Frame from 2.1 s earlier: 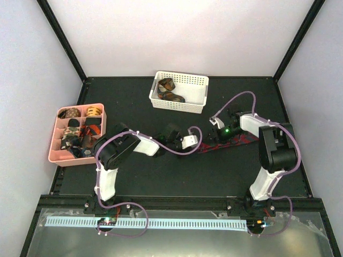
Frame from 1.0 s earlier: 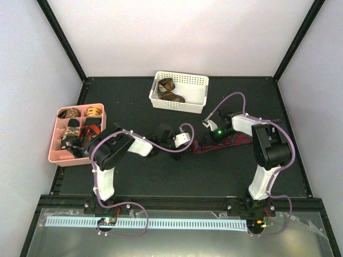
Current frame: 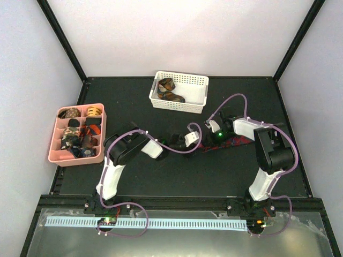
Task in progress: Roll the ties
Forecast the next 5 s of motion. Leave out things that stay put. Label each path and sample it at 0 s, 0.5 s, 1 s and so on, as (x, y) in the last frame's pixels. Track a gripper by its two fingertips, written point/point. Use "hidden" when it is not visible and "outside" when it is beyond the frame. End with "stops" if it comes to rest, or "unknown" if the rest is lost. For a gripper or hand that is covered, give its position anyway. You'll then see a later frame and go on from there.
red and navy striped tie: (222, 143) (222, 143) (222, 143) (222, 143) (222, 143) (221, 142) (220, 142) (218, 143) (217, 143) (216, 143) (212, 144)
left gripper: (203, 150)/(204, 141) (202, 151)/(203, 141) (201, 151)/(202, 142) (200, 151)/(201, 142) (201, 150)/(202, 141) (202, 149)/(203, 140) (201, 150)/(203, 142) (199, 151)/(201, 142) (195, 153)/(197, 142) (192, 154)/(194, 142) (189, 157)/(191, 142)

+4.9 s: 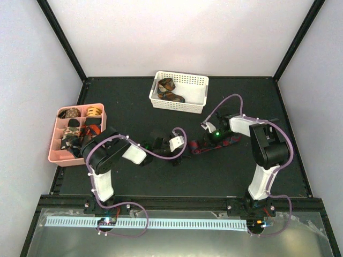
left gripper: (189, 157)/(190, 142) (192, 155)/(193, 141) (199, 151)/(200, 141) (201, 151)/(203, 143) (200, 152)/(202, 143) (199, 152)/(201, 143) (199, 152)/(201, 143) (199, 152)/(201, 143) (196, 153)/(198, 142) (196, 153)/(198, 141) (200, 151)/(201, 141)
right gripper: (202, 147)/(200, 142) (201, 148)/(199, 143) (202, 148)/(199, 143) (209, 146)/(207, 140) (211, 146)/(209, 140) (212, 146)/(210, 140) (211, 144)/(209, 138) (207, 146)/(205, 141) stops

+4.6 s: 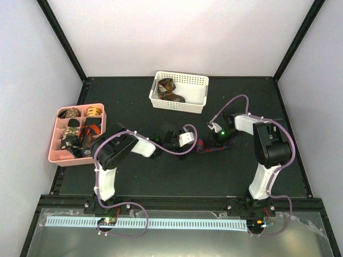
red and navy striped tie: (210, 146) (211, 145) (211, 145) (209, 146) (209, 146) (208, 146) (205, 147) (203, 148) stops
left gripper: (196, 153)/(198, 141) (201, 151)/(203, 141) (205, 150)/(206, 141) (201, 152)/(202, 143) (199, 152)/(202, 143) (195, 154)/(199, 142) (191, 154)/(193, 142) (193, 156)/(195, 143) (198, 158)/(200, 145) (205, 153)/(205, 144) (203, 153)/(204, 144)

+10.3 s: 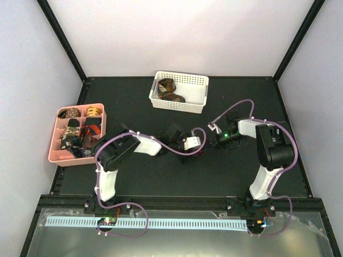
red and navy striped tie: (198, 150) (198, 147) (198, 144) (193, 122) (184, 111) (180, 112) (179, 116) (179, 118) (177, 119) (151, 124) (97, 136)
left gripper: (197, 157)/(201, 145) (199, 153)/(202, 143) (192, 152)/(195, 141) (166, 126)/(172, 119) (170, 118)/(171, 112) (177, 118)/(175, 114) (180, 119)/(179, 117) (182, 120)/(181, 118) (180, 120)/(179, 119) (154, 126)/(154, 124) (96, 139)/(100, 136)
right gripper: (210, 148)/(207, 142) (209, 148)/(207, 142) (207, 144)/(206, 140) (199, 123)/(198, 120) (190, 113)/(190, 110) (185, 114)/(185, 112) (184, 117)/(184, 115) (183, 119)/(183, 118) (183, 120)/(183, 118) (182, 125)/(183, 123) (183, 132)/(183, 130)

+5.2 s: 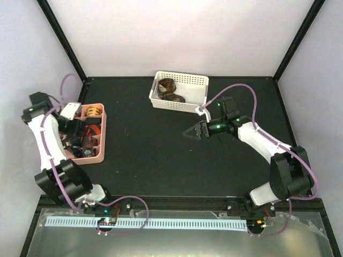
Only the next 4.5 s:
left gripper: (77, 143)/(81, 140) (67, 145)/(72, 142) (64, 151)/(69, 148) (63, 154)/(68, 151) (64, 156)/(69, 153) (64, 154)/(69, 152) (75, 143)/(82, 139) (99, 125)/(106, 118) (123, 107)/(130, 97) (144, 123)/(152, 114)
right gripper: (183, 135)/(183, 132) (183, 136)/(184, 134) (184, 137)/(184, 134) (184, 137)/(184, 134) (184, 137)/(184, 134) (184, 137)/(184, 134) (192, 131)/(191, 126) (210, 119)/(206, 110) (227, 107)/(220, 94) (230, 124)/(225, 115)

